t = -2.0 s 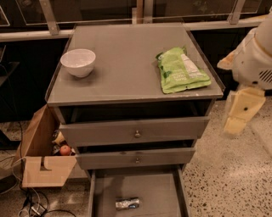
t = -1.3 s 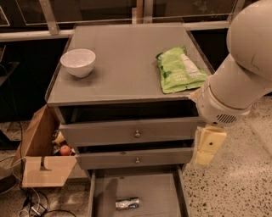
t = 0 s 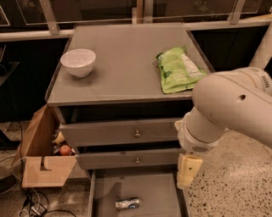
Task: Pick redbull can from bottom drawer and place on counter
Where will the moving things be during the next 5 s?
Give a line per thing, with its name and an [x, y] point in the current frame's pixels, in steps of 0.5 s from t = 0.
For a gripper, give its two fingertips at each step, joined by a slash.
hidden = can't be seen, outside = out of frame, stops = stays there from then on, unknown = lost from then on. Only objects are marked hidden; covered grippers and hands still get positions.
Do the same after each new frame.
robot gripper: [175, 123]/[181, 188] [173, 131]/[179, 194] [172, 138]/[176, 200] [164, 147]/[170, 206] [157, 156]/[164, 211] [157, 157]/[162, 212] [156, 160]/[156, 215] [153, 159]/[151, 212] [152, 159]/[149, 211] [146, 161]/[143, 211] [143, 165]/[140, 213]

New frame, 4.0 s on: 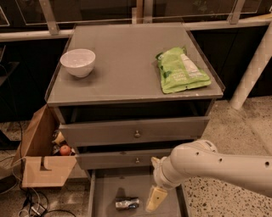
robot gripper: [152, 159]/[149, 211] [146, 161]/[143, 211] [143, 165]/[140, 213] [142, 169]/[139, 215] [141, 171]/[139, 215] [140, 173]/[137, 215] [136, 172]/[133, 215] [133, 172]/[131, 213] [136, 175]/[133, 215] [138, 179]/[135, 215] [137, 180]/[134, 215]

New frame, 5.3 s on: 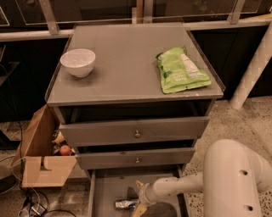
robot gripper: [136, 181]/[134, 215] [135, 182]/[133, 215] [133, 183]/[132, 215] [131, 184]/[132, 215] [130, 185]/[131, 215] [130, 187]/[130, 215] [128, 195]/[128, 212] [128, 197]/[127, 210] [128, 198]/[127, 209] [129, 197]/[127, 208] [130, 195]/[128, 206]

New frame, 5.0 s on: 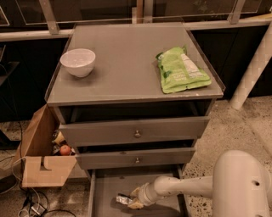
silver Red Bull can: [128, 200] [129, 197] [130, 192] [132, 189] [131, 187] [132, 184] [133, 181] [133, 176] [134, 173] [135, 168] [135, 166]
robot gripper: [130, 195]/[128, 206] [132, 191]/[129, 203] [135, 186]/[131, 198] [136, 182]/[133, 195] [135, 181]/[132, 193] [136, 178]/[133, 190] [137, 174]/[134, 187] [138, 170]/[135, 183] [138, 166]/[136, 181] [139, 161]/[137, 177] [139, 159]/[137, 175]

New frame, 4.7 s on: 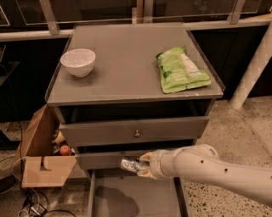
silver Red Bull can: [135, 166] [134, 167] [133, 163] [133, 157] [132, 151] [134, 139] [136, 127] [136, 126] [137, 119] [136, 110] [135, 101]
robot gripper: [139, 159]/[138, 175] [138, 160]/[136, 175] [138, 156]/[136, 171] [137, 149]/[135, 166] [136, 143]/[135, 160] [139, 131]/[137, 149] [141, 119]/[139, 138] [142, 117]/[140, 137] [142, 110]/[141, 130] [141, 101]/[140, 121] [140, 92]/[139, 112]

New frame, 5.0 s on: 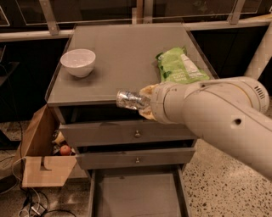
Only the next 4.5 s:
silver Red Bull can: [135, 101] [133, 80] [130, 71] [126, 70] [124, 70] [124, 73] stops
robot gripper: [140, 92]/[139, 112] [138, 69]/[139, 90] [133, 60]/[135, 80] [128, 59]/[130, 77] [125, 60]/[128, 77] [125, 63]/[128, 79] [125, 65]/[128, 81] [126, 65]/[128, 81] [126, 64]/[129, 83] [125, 64]/[130, 85]

